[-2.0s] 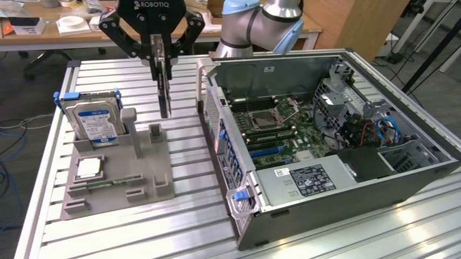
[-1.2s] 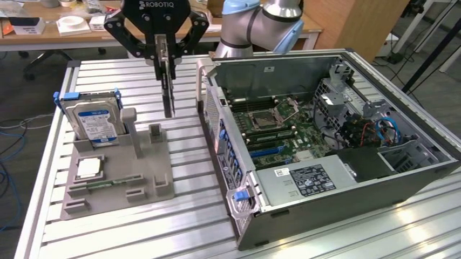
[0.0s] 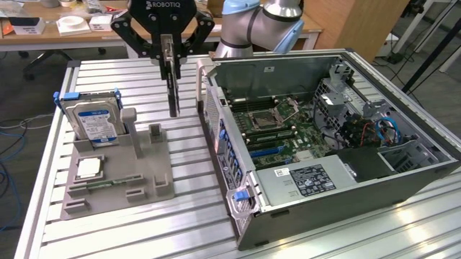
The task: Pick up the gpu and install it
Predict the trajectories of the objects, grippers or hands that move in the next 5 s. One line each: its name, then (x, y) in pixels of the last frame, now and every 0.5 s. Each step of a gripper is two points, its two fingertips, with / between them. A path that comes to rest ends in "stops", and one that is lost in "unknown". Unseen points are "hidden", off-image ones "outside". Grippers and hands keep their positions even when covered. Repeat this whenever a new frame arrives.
black graphics card: (172, 81) (174, 81) (176, 81) (178, 81) (179, 81) (181, 81) (182, 80) (184, 80) (186, 80) (188, 80) (190, 79)
black Robotiq gripper: (164, 79)/(179, 78) (166, 79)/(180, 78) (168, 79)/(182, 78) (169, 79)/(184, 78) (171, 79)/(185, 78) (173, 79)/(187, 78) (175, 78)/(188, 78) (176, 78)/(190, 78) (178, 78)/(191, 78) (180, 78)/(194, 77) (182, 78)/(196, 77)

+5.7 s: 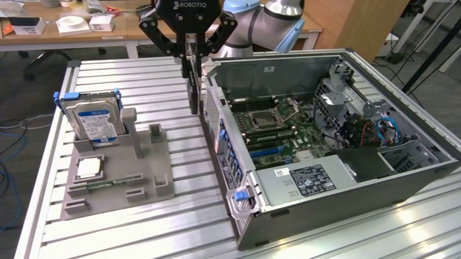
black graphics card: (193, 79) (195, 79) (198, 79) (200, 79) (202, 79) (204, 78) (206, 78) (208, 78) (210, 78) stops
black Robotiq gripper: (186, 78)/(200, 77) (188, 78)/(201, 77) (190, 77)/(204, 77) (192, 77)/(206, 76) (195, 77)/(208, 76) (197, 77)/(210, 76) (199, 77)/(212, 76) (201, 76)/(214, 76) (202, 76)/(216, 76) stops

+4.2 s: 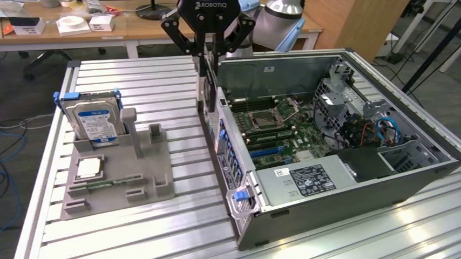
black graphics card: (210, 78) (212, 78) (214, 78) (216, 77) (217, 77) (219, 77) (221, 77) (222, 77) stops
black Robotiq gripper: (203, 76)/(216, 76) (205, 76)/(218, 76) (207, 76)/(220, 76) (208, 76)/(222, 75) (210, 76)/(224, 75) (212, 76)/(225, 75) (214, 76)/(227, 75) (216, 76)/(229, 75) stops

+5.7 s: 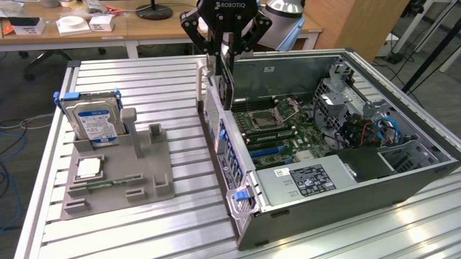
black graphics card: (225, 76) (226, 76) (227, 76) (228, 76) (229, 76) (230, 76) (231, 76) (233, 76) (235, 76) (237, 76) (239, 76)
black Robotiq gripper: (218, 75)/(231, 74) (219, 75)/(232, 74) (220, 75)/(233, 74) (220, 75)/(233, 74) (222, 75)/(235, 74) (223, 74)/(236, 74) (224, 74)/(237, 73) (226, 74)/(239, 73) (228, 74)/(241, 73) (230, 74)/(243, 73) (232, 73)/(245, 73)

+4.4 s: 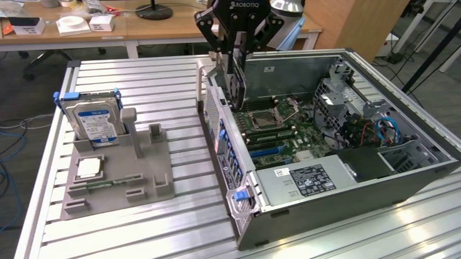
black graphics card: (236, 76) (238, 76) (241, 76) (243, 75) (245, 75) (247, 75) (249, 75) (250, 75) stops
black Robotiq gripper: (230, 74)/(243, 73) (232, 73)/(244, 73) (234, 73)/(246, 73) (236, 73)/(249, 73) (239, 73)/(251, 73) (241, 73)/(253, 72) (243, 73)/(256, 72) (244, 73)/(257, 72) stops

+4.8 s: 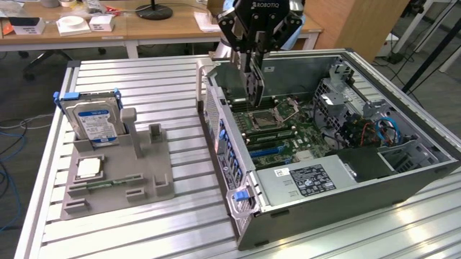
black graphics card: (253, 74) (255, 74) (258, 74) (261, 74) (263, 73) (266, 73) (268, 73) (270, 73) (272, 73) (274, 73) (276, 73)
black Robotiq gripper: (247, 73)/(259, 72) (249, 72)/(262, 71) (252, 72)/(265, 71) (255, 72)/(267, 71) (258, 72)/(270, 71) (261, 71)/(272, 71) (263, 71)/(274, 70) (265, 71)/(276, 70) (267, 71)/(279, 70) (269, 71)/(281, 70) (272, 70)/(283, 70)

